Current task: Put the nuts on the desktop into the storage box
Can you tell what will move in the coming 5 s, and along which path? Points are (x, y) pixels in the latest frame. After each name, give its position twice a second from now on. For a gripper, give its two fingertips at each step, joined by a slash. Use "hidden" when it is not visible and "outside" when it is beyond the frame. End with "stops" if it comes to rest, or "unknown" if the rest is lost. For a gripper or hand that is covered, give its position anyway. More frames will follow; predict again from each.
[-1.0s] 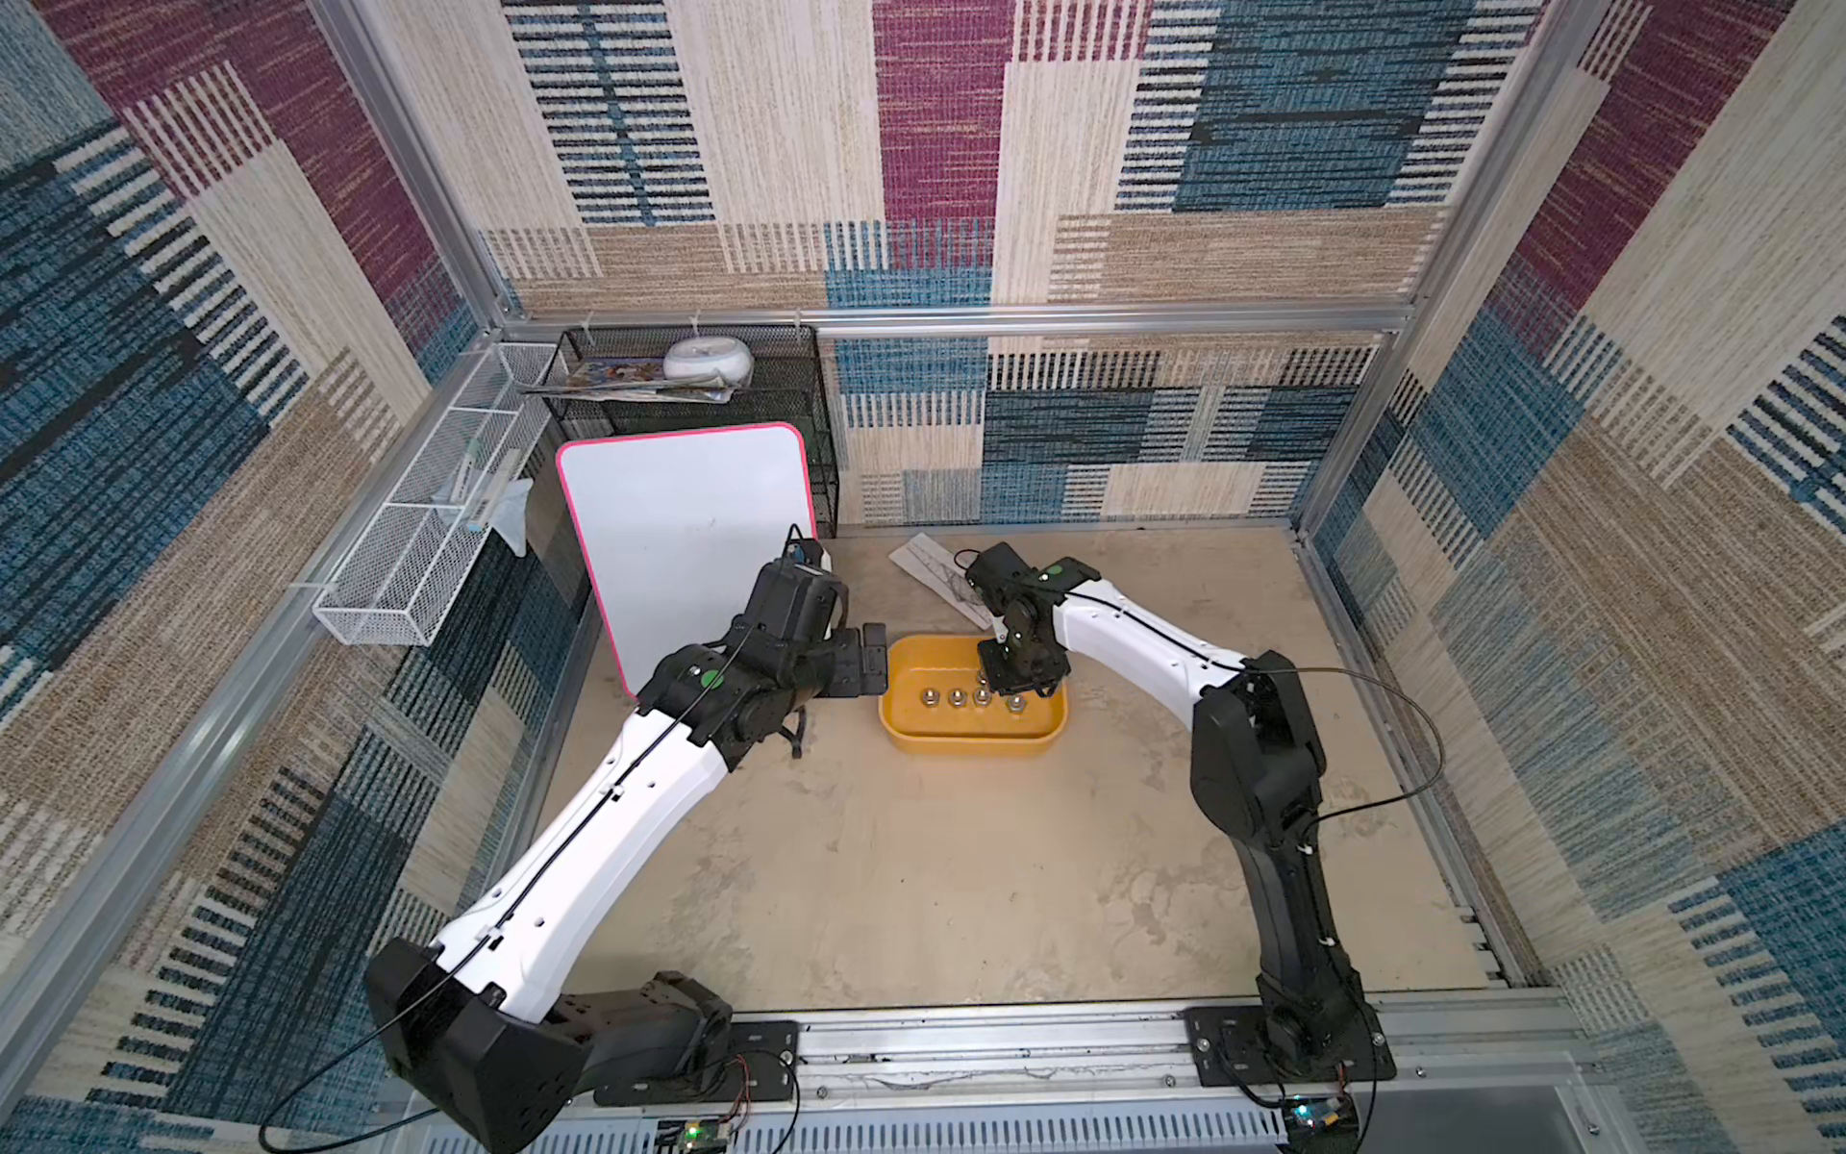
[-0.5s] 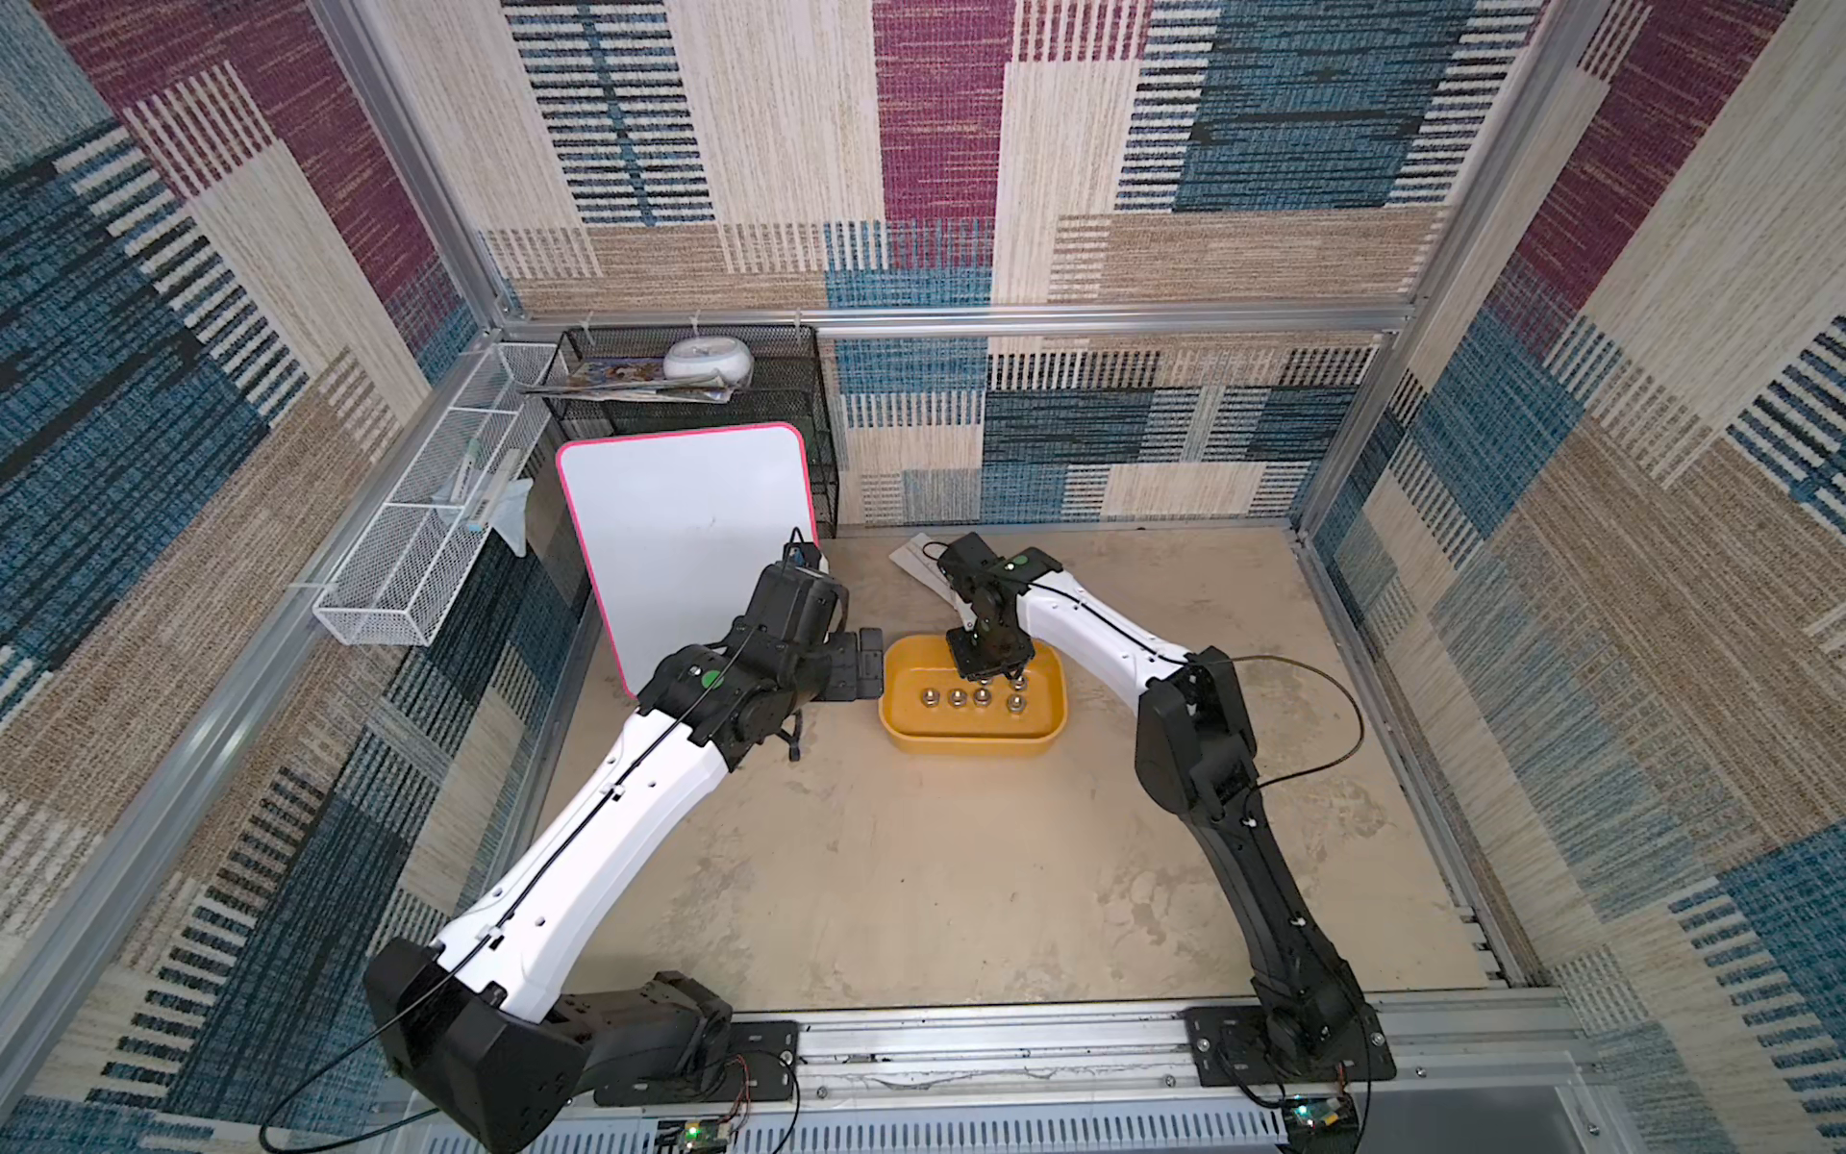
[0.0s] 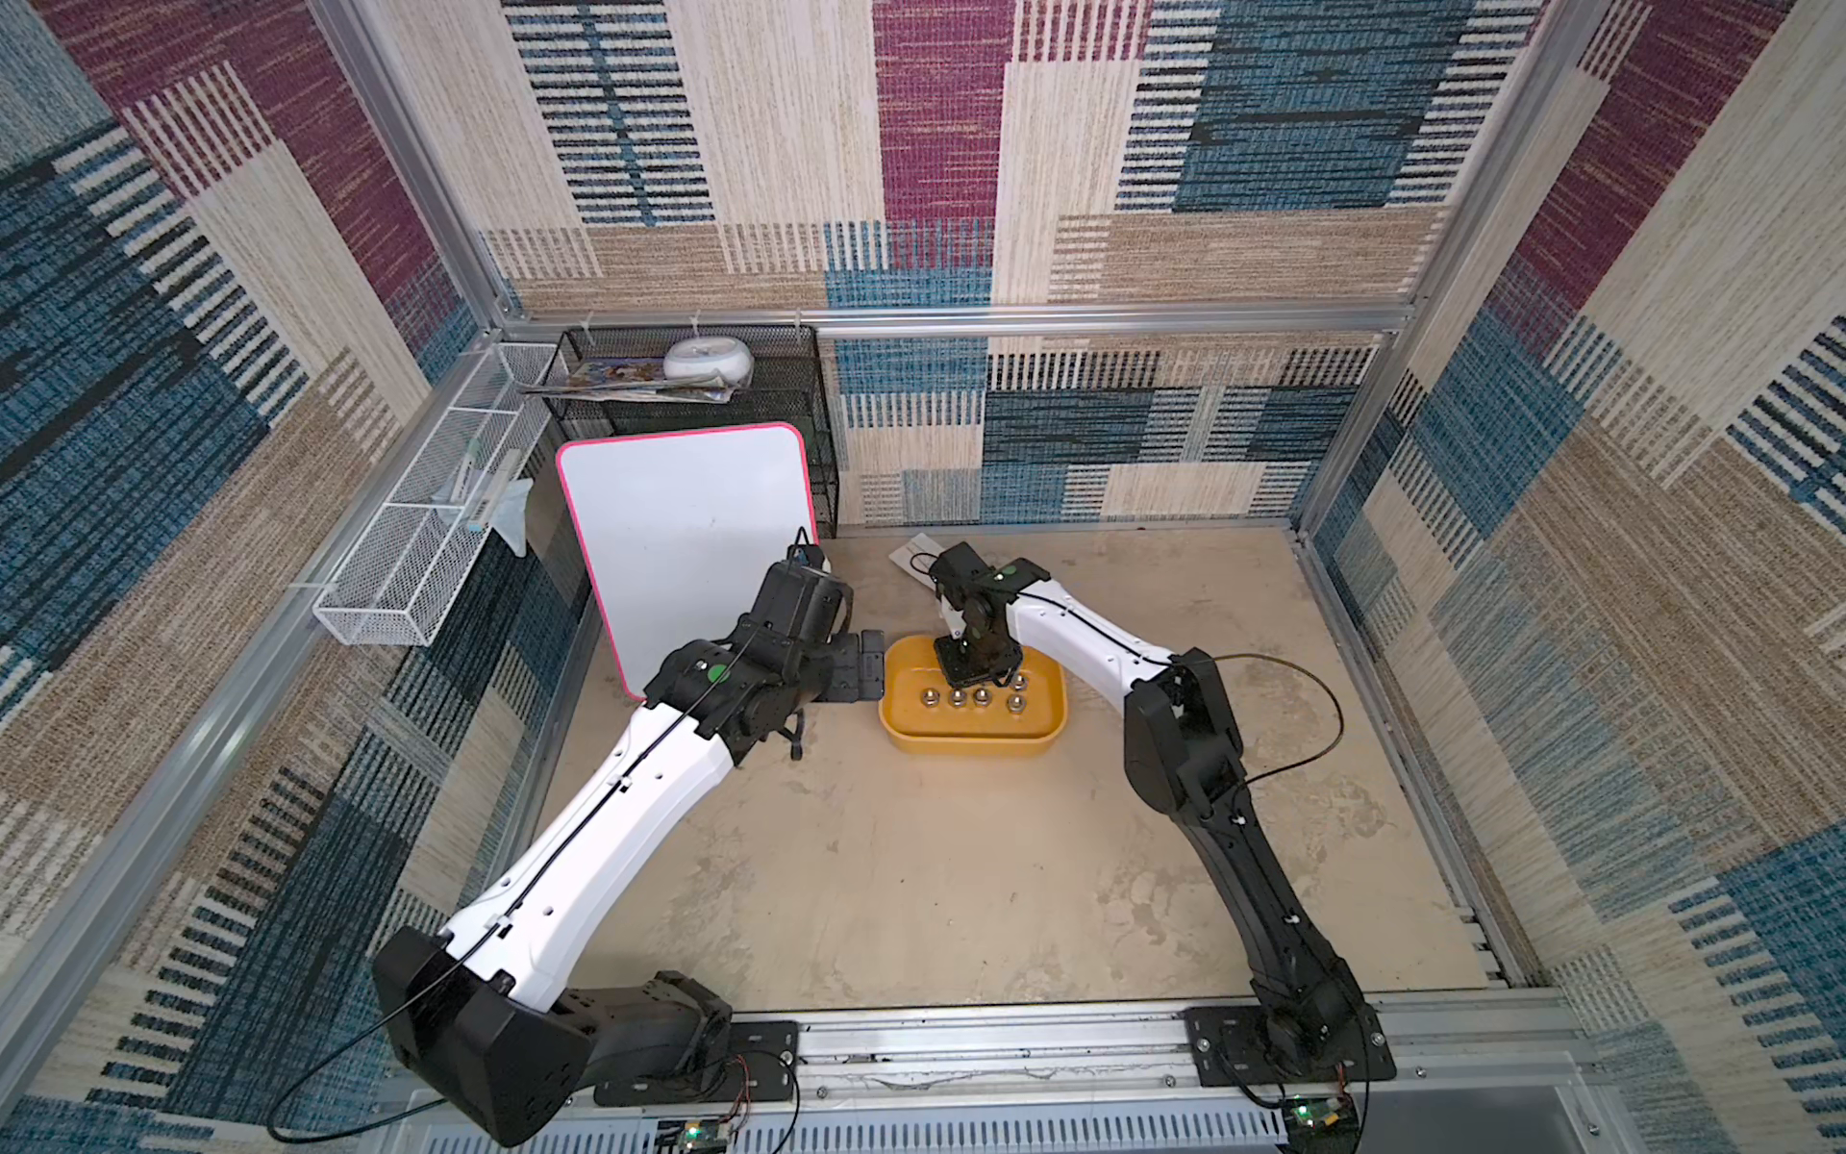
robot's left gripper: (790, 655)/(874, 655) (790, 648)/(874, 648) (752, 652)/(838, 647) (669, 726)/(750, 702) (660, 730)/(734, 711) (683, 718)/(755, 707) (691, 704)/(763, 696) stops
robot's right gripper: (952, 683)/(970, 678) (940, 663)/(973, 654) (989, 645)/(1042, 632) (1110, 656)/(1190, 655) (1198, 680)/(1278, 691) (1204, 682)/(1282, 689) (1204, 674)/(1280, 679) (1204, 673)/(1280, 678) (1204, 673)/(1279, 678) (1196, 676)/(1270, 675) (1172, 692)/(1239, 676)

